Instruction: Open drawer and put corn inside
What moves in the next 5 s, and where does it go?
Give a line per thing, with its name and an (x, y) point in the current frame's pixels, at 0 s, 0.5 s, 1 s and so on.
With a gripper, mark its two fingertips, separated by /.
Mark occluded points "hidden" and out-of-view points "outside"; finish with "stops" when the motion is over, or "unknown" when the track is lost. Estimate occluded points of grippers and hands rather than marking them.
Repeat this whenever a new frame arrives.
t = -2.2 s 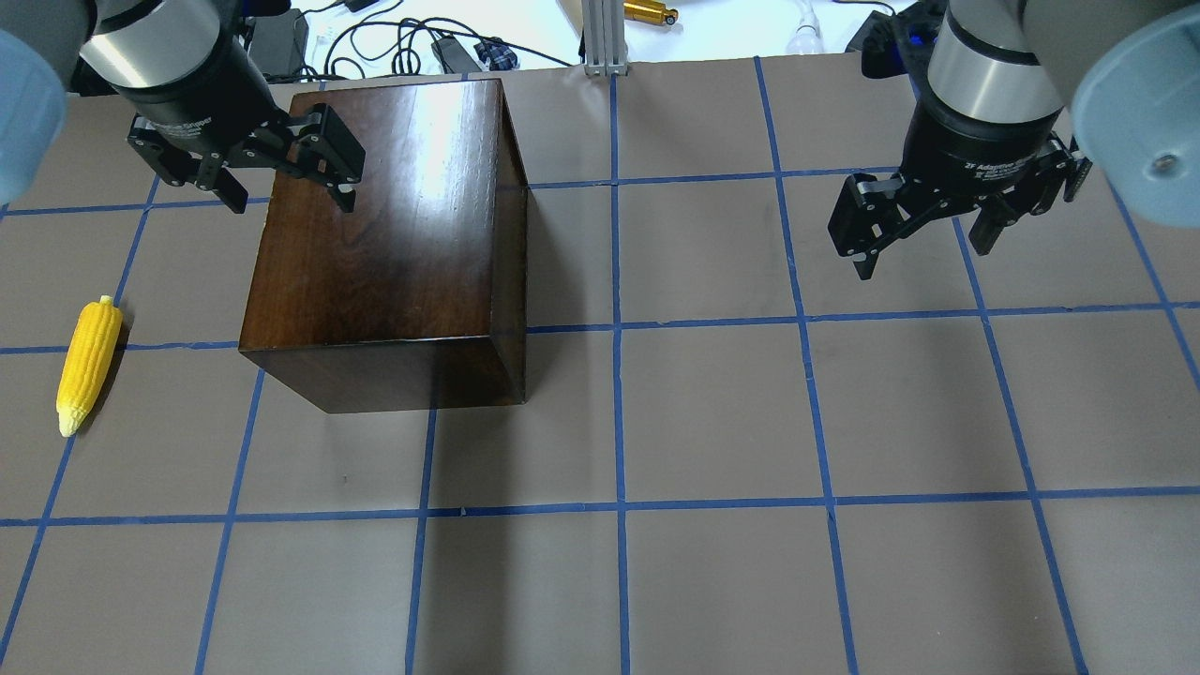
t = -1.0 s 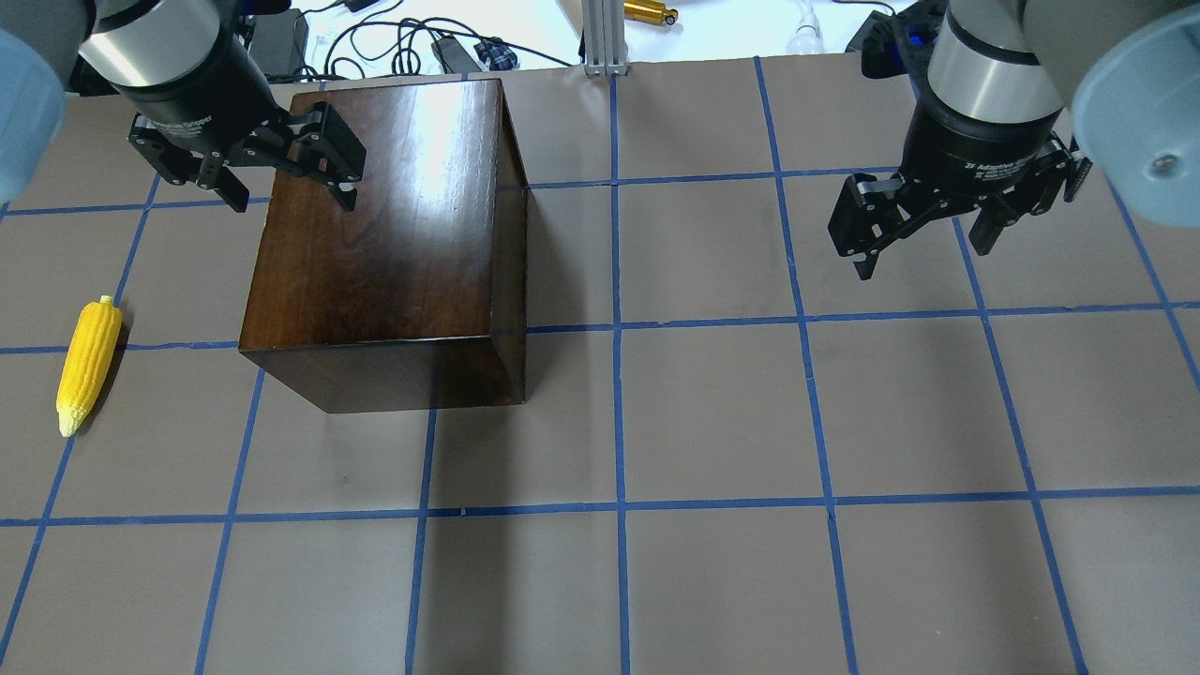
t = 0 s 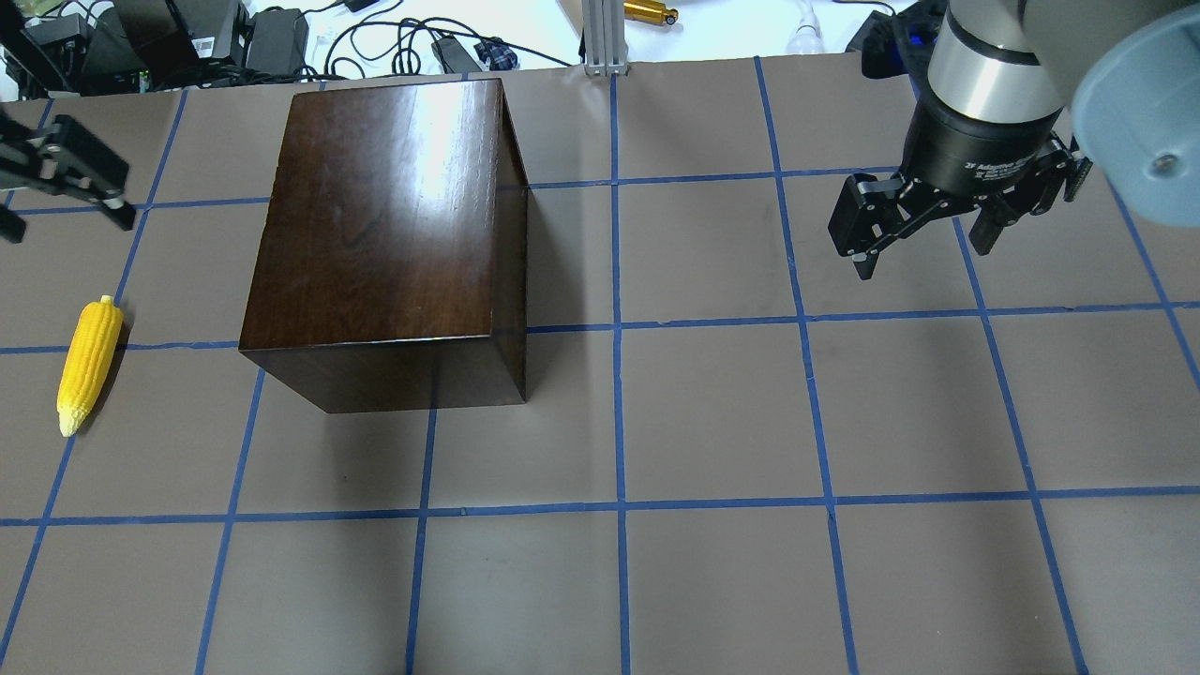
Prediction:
robot's left gripper: (20, 234)/(123, 223) outside outside/(2, 240) (23, 233)/(81, 218) (149, 224)/(189, 200) (209, 233)/(246, 210) (232, 242)/(268, 219) (246, 250)/(281, 227) (253, 256)/(288, 233) (250, 257)/(285, 235) (231, 264)/(268, 243)

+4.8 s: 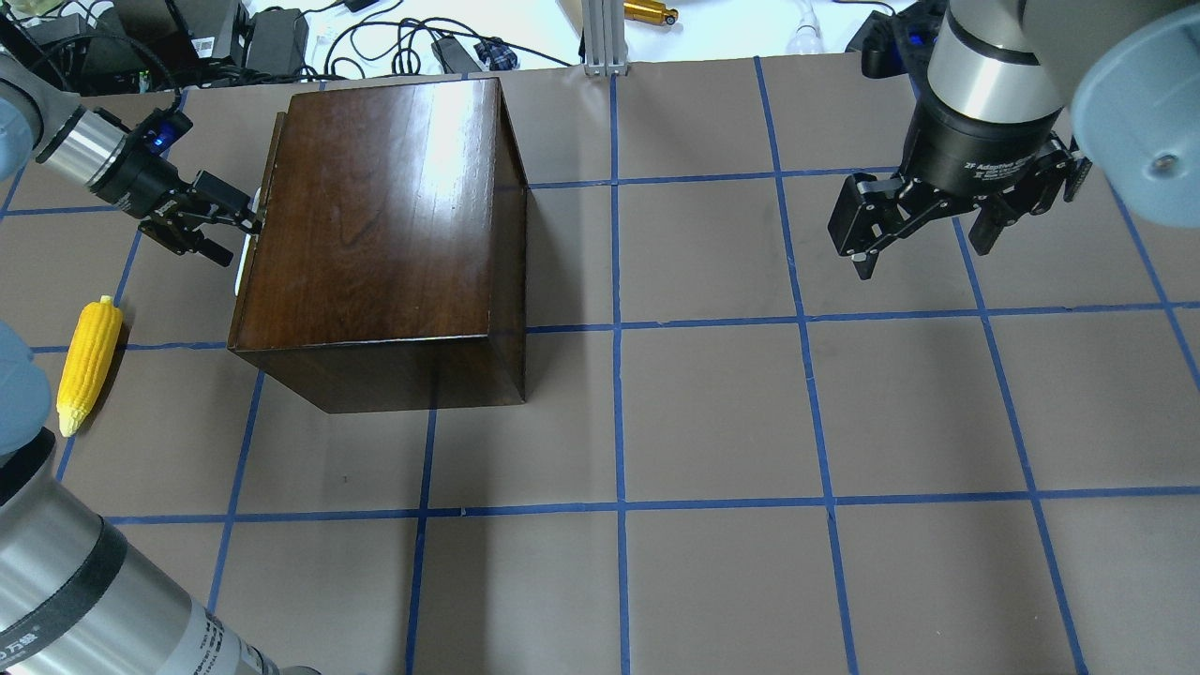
wooden drawer with pale interior: (353, 246) (332, 248) (312, 249) (292, 252) (277, 253) stops
robot's left gripper: (236, 262)/(273, 241) (210, 271)/(248, 250) (187, 277)/(226, 255) (166, 285)/(205, 263) (144, 292)/(184, 269) (133, 293)/(174, 270) (116, 281)/(159, 259) (47, 265)/(102, 248) (9, 272)/(72, 260) (15, 310)/(81, 305) (48, 347)/(111, 344)

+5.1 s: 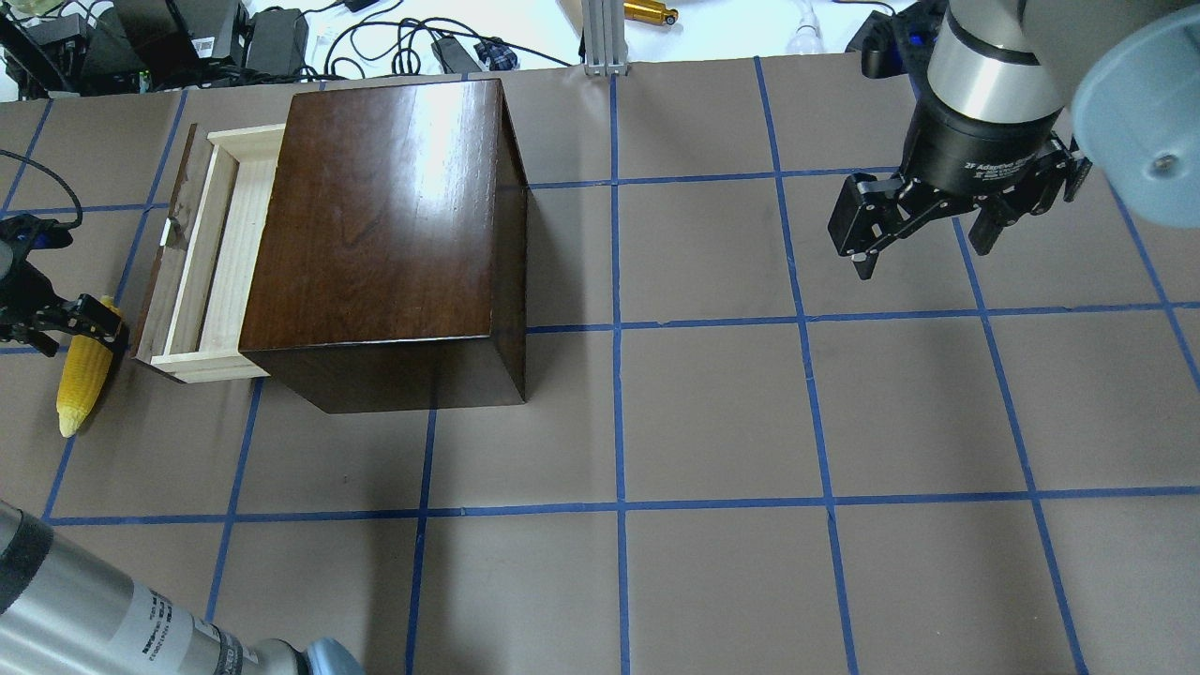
yellow corn cob: (88, 364) (88, 364) (87, 364) (85, 364) (74, 360) (29, 340) (17, 277) (86, 239) (194, 222) (215, 242) (240, 251)
robot's left gripper: (57, 352)/(118, 349) (73, 356)/(129, 354) (92, 360)/(119, 359) (96, 360)/(115, 359) (91, 357)/(110, 357) (41, 336)/(63, 336) (7, 276)/(30, 276) (104, 212)/(128, 212) (207, 207)/(231, 204) (227, 228)/(249, 225) (214, 226)/(248, 221)

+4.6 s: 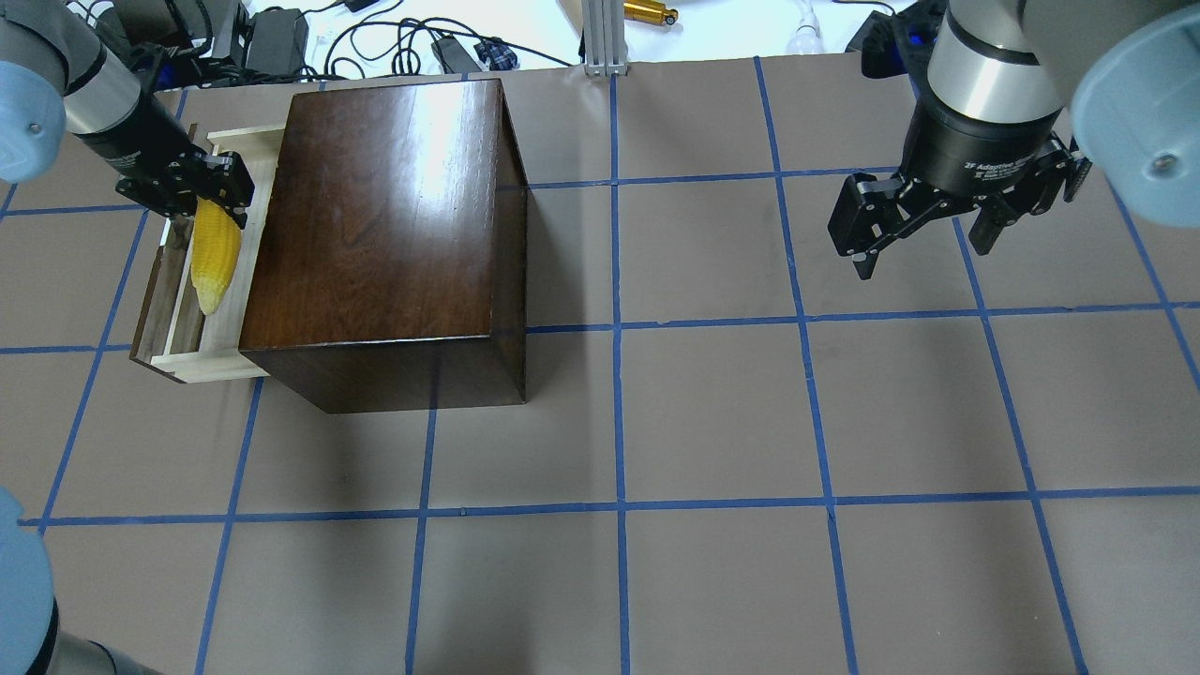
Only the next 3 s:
yellow corn cob: (216, 244) (244, 252) (251, 246) stops
robot's left gripper: (226, 229)/(249, 226) (206, 223)/(249, 218) (142, 211)/(224, 202) (112, 233)/(205, 224) (214, 241)/(313, 237) (249, 242)/(349, 238) (244, 240)/(345, 235)

